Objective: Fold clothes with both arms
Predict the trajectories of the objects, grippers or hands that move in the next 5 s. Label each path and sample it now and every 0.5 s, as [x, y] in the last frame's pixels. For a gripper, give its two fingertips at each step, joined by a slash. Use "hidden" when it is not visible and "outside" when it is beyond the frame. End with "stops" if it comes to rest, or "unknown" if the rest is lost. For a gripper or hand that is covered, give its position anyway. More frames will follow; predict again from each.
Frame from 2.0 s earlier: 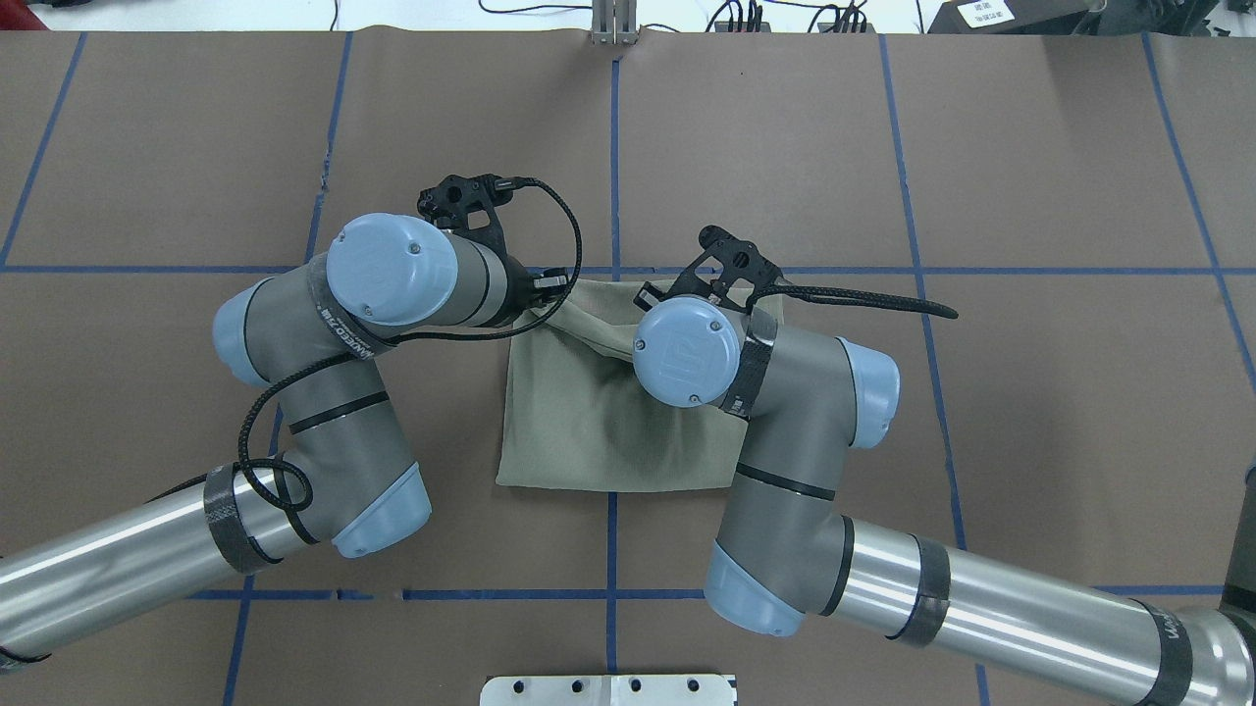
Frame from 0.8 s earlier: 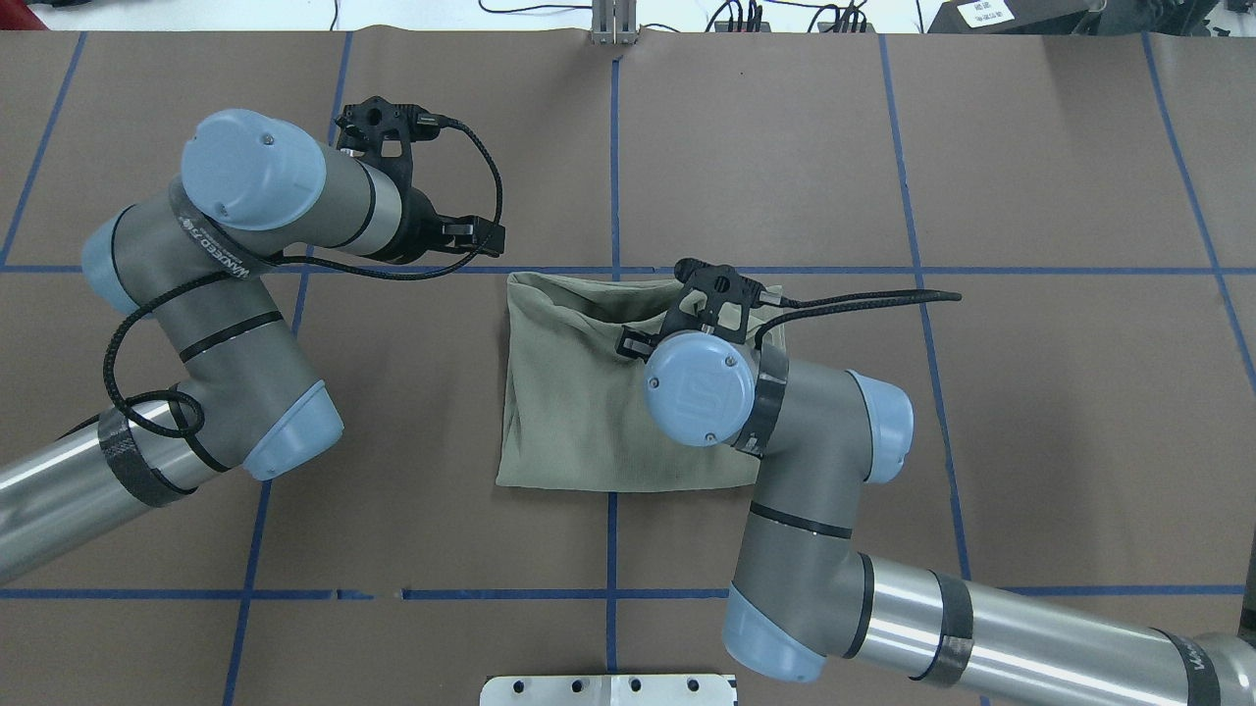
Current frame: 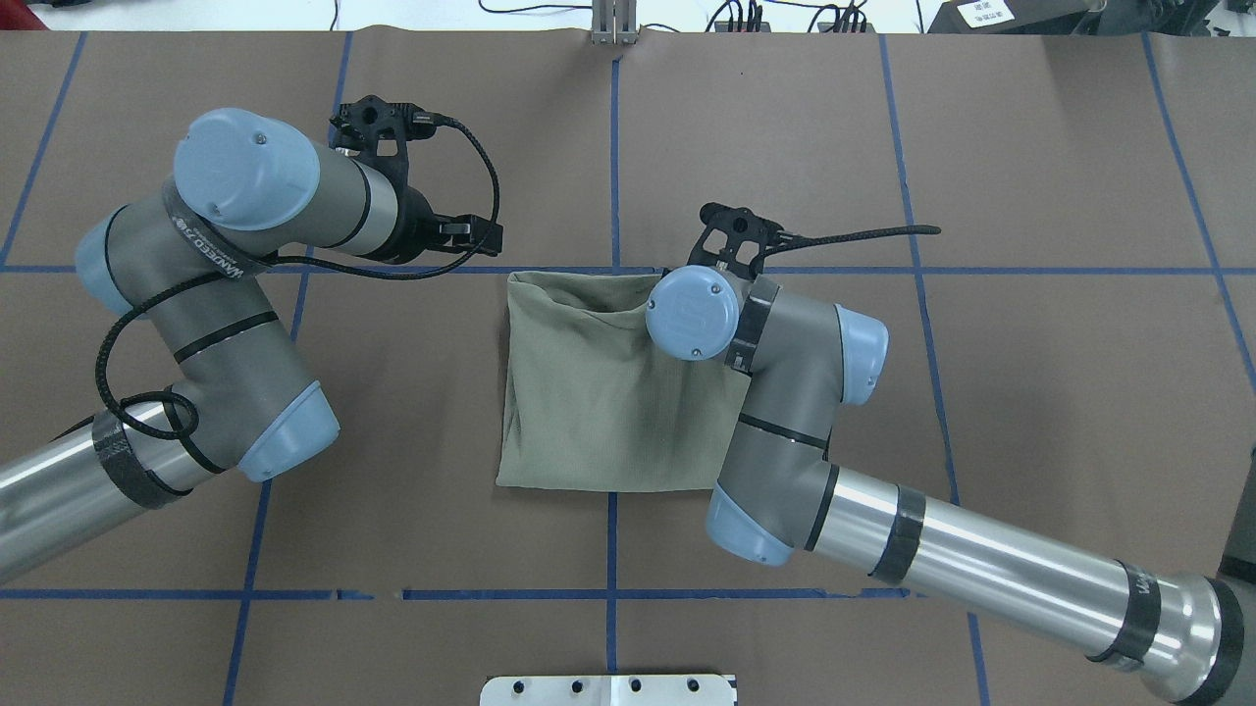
robot's left gripper: [424, 244]/[494, 247] [425, 246]/[496, 247] [431, 250]/[501, 249] [459, 302]/[529, 298] [469, 337]/[537, 334] [475, 307]/[542, 303] [457, 254]/[522, 245] [416, 219]/[489, 219] [191, 183]/[282, 209] outside outside
robot's right gripper: [700, 279]/[764, 301] [771, 202]/[837, 218] [723, 200]/[791, 218] [705, 237]/[775, 256] [735, 234]/[808, 246] [739, 234]/[812, 247] [745, 237]/[818, 249] [778, 225]/[853, 231] [1035, 159]/[1122, 133] outside outside

